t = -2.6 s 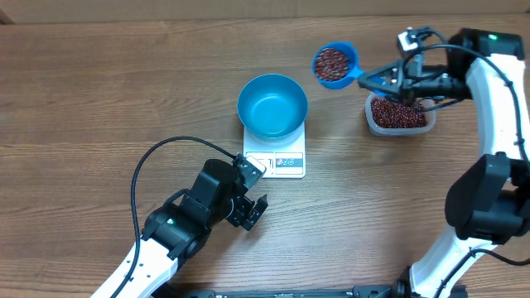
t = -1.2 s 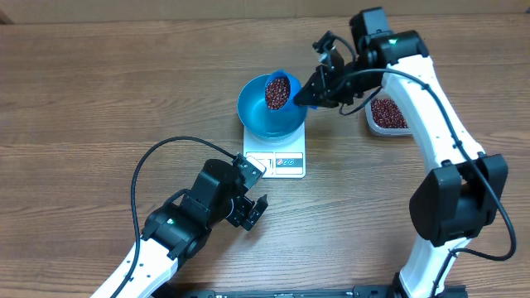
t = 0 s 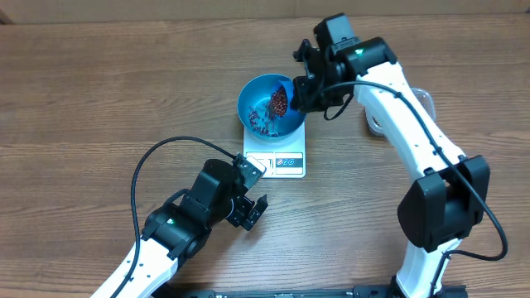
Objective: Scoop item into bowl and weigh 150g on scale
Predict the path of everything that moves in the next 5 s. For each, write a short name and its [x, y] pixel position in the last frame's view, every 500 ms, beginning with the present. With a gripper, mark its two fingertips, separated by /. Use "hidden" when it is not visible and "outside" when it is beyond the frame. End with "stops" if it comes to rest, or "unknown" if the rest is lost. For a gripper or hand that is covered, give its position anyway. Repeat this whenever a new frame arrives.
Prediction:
blue measuring scoop: [284, 99] [284, 100] [283, 99] [282, 99] [282, 98] [282, 97] [279, 100] [277, 101] [277, 100] [276, 95] [276, 81]
robot's right gripper: [294, 106]/[294, 106] [290, 107]/[290, 107] [291, 107]/[291, 107] [289, 112]/[289, 112] [289, 106]/[289, 106] [294, 106]/[294, 106] [285, 111]/[285, 111] [286, 110]/[286, 110] [287, 107]/[287, 107] [287, 104]/[287, 104] [280, 90]/[280, 90]

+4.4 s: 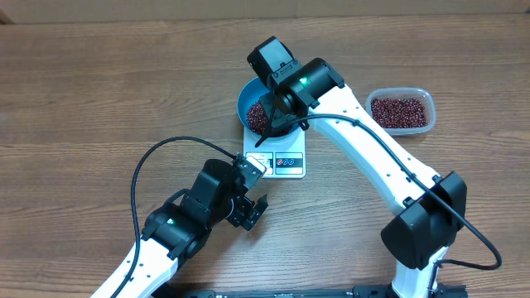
blue measuring scoop: [277, 99] [272, 83] [333, 79] [394, 81] [407, 99] [413, 111] [407, 115] [402, 115] [397, 116] stops
robot's right gripper: [287, 104]/[287, 104] [278, 95]/[278, 95] [327, 65]/[327, 65] [397, 83]/[397, 83] [412, 90]/[412, 90] [411, 111]/[411, 111] [404, 118]/[404, 118] [397, 116]/[397, 116] [389, 121]/[389, 121] [377, 122]/[377, 122] [386, 119]/[386, 119]

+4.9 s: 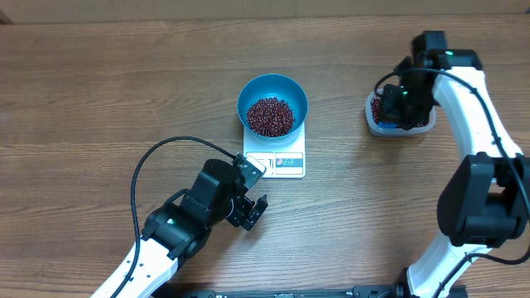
blue measuring scoop: [393, 115] [397, 112] [403, 111] [404, 105] [399, 99] [379, 89] [333, 77] [301, 77] [293, 82] [286, 87] [284, 87]
robot's right gripper: [383, 120]/[383, 120] [395, 121]/[395, 121] [408, 120]/[408, 120] [413, 113]/[413, 113] [415, 111]/[415, 111] [394, 104]/[394, 104] [345, 88]/[345, 89] [307, 89]/[307, 89] [290, 104]/[290, 104] [295, 100]/[295, 100] [294, 100]/[294, 100]

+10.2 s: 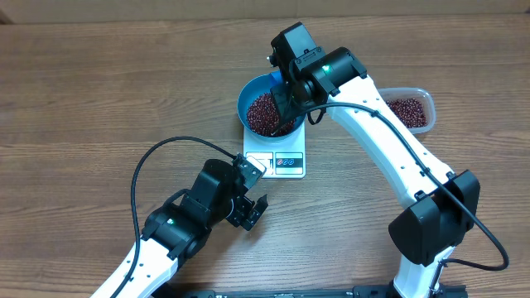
blue measuring scoop: [282, 89] [277, 93] [282, 86] [287, 83] [301, 90] [293, 94] [290, 94] [286, 93] [284, 93] stops
robot's right gripper: [290, 102]/[290, 102] [287, 104]/[287, 104] [295, 94]/[295, 94] [301, 92]/[301, 92] [312, 99]/[313, 99] [301, 105]/[301, 105] [299, 104]/[299, 104] [294, 104]/[294, 104] stops

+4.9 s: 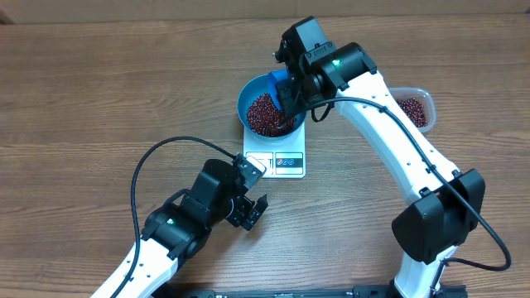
blue measuring scoop: [282, 89] [285, 88] [284, 89] [283, 89] [281, 91] [282, 82] [330, 53] [420, 53] [441, 72] [434, 78] [434, 75]
robot's right gripper: [290, 101]/[290, 101] [293, 100]/[293, 100] [291, 101]/[291, 101] [291, 101]/[291, 101] [290, 102]/[290, 102] [290, 96]/[290, 96] [358, 56]/[358, 56] [429, 71]/[429, 71] [446, 87]/[446, 87] [436, 94]/[436, 94] [435, 92]/[435, 92]

